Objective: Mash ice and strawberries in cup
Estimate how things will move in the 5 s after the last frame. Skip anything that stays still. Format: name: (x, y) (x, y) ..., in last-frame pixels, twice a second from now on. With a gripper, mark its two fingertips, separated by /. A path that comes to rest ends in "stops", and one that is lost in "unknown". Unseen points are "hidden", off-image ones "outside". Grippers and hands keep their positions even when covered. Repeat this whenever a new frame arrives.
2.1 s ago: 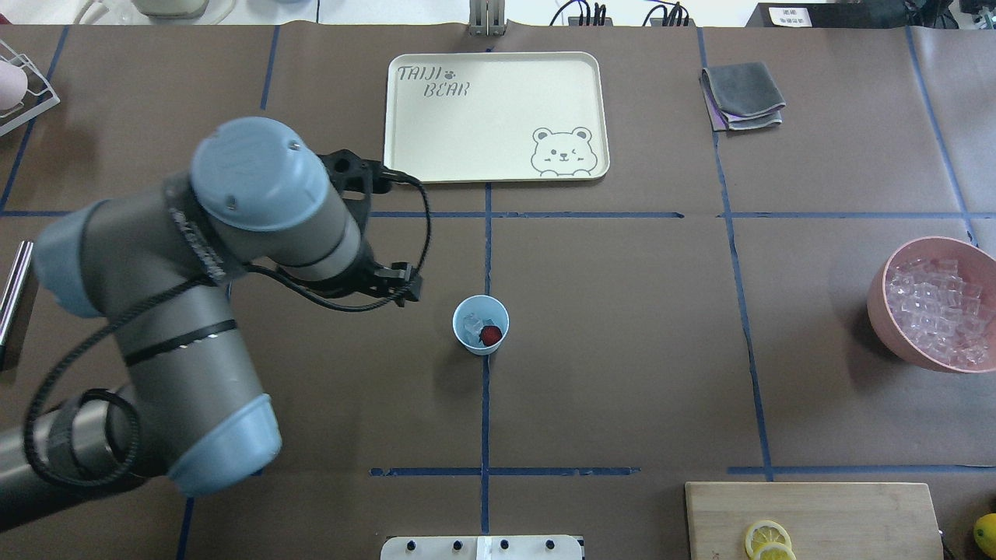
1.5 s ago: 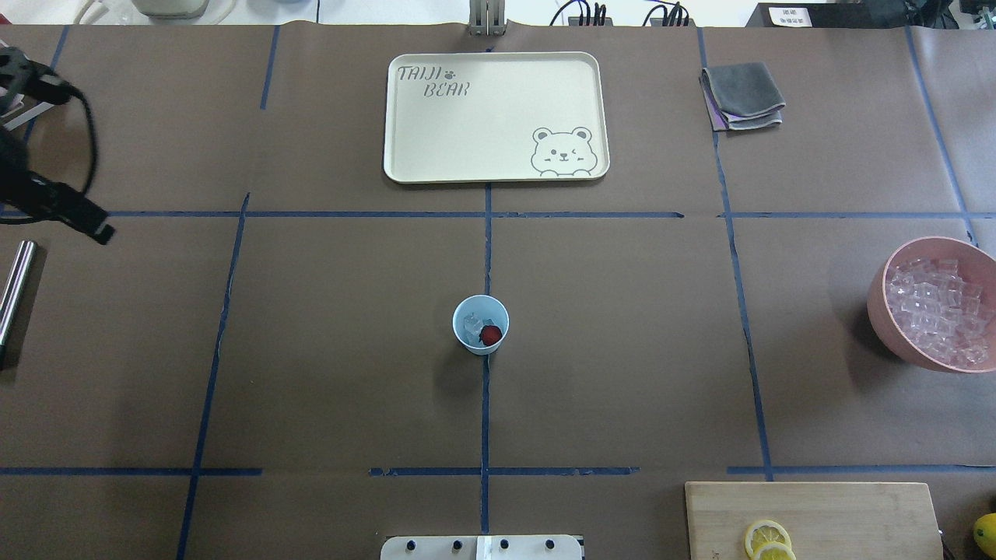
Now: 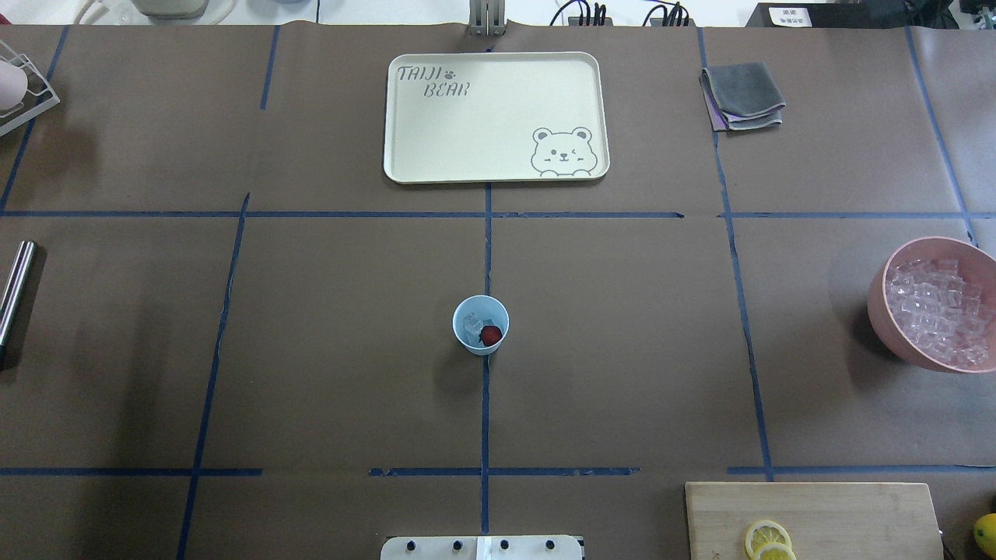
steel muddler with black tip: (12, 303) (12, 303) (12, 303) (12, 303) (15, 296) (107, 238) (221, 174) (325, 163) (417, 169) (486, 209) (494, 264)
robot's left gripper: outside outside/(14, 263) outside/(33, 271) outside/(42, 278) (21, 272)/(41, 274) (87, 202)/(101, 207) (241, 142)/(251, 152) (346, 128)/(353, 144) (432, 127)/(441, 147) (496, 181)/(505, 205) (506, 238)/(515, 261)

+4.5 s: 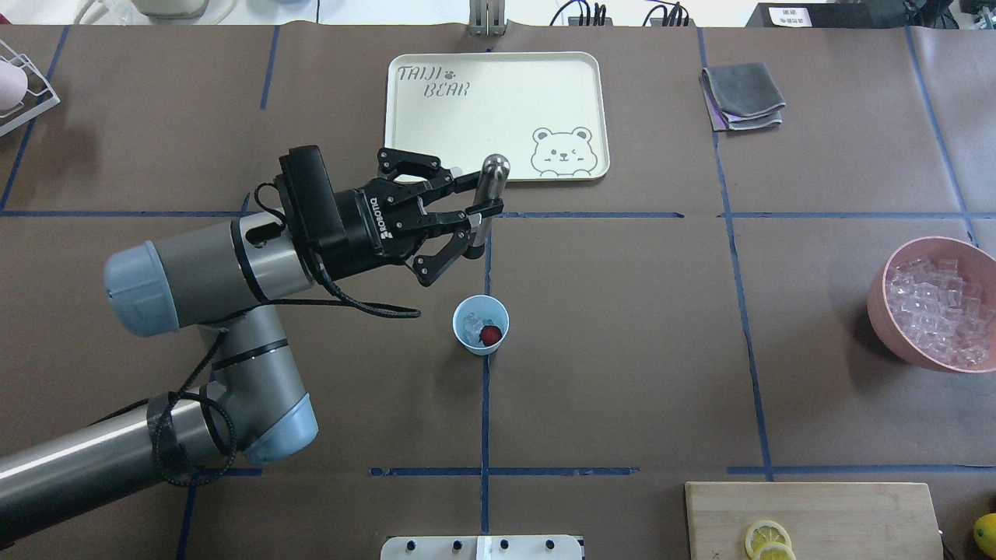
steel muddler with black tip: (486, 207) (494, 263) (495, 285) (497, 308) (499, 314) (502, 307) (515, 295) (535, 285) (514, 294) (462, 290) (368, 264)
robot's left gripper: (494, 178)/(504, 202) (505, 236)/(514, 260) (508, 278)/(517, 300) (509, 301)/(518, 323) (510, 304)/(519, 325) (514, 290)/(523, 311) (532, 275)/(542, 297) (548, 265)/(560, 289) (526, 275)/(538, 296) (475, 269)/(486, 288) (418, 260)/(427, 278)

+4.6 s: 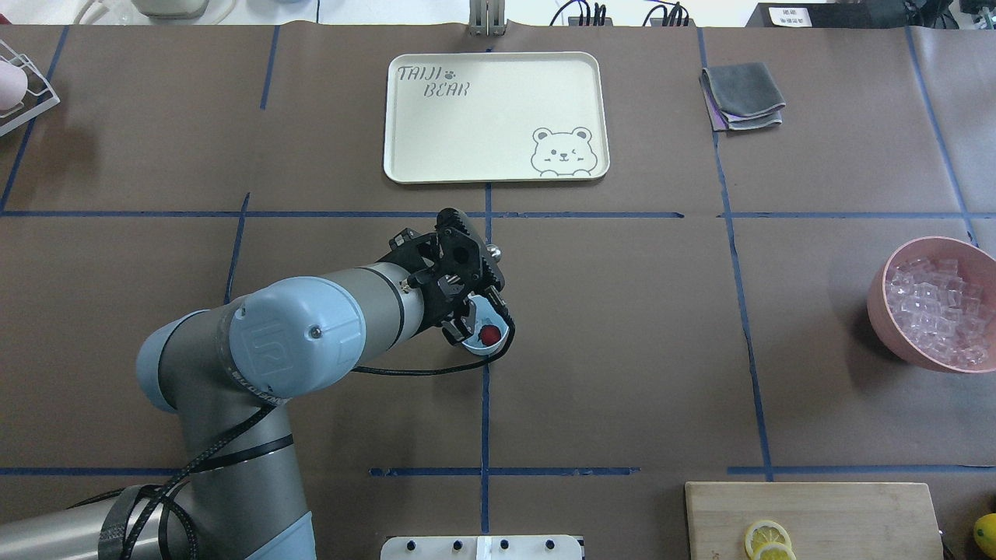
steel muddler with black tip: (448, 288) (341, 256) (234, 224) (127, 192) hidden hidden hidden hidden (0, 313) (3, 317) (8, 320)
robot's left gripper: (460, 267)/(471, 286) (399, 250)/(408, 269) (293, 201)/(303, 218) (154, 175)/(167, 188) outside/(5, 188) outside outside outside outside/(10, 291) outside/(24, 295) outside/(38, 285)

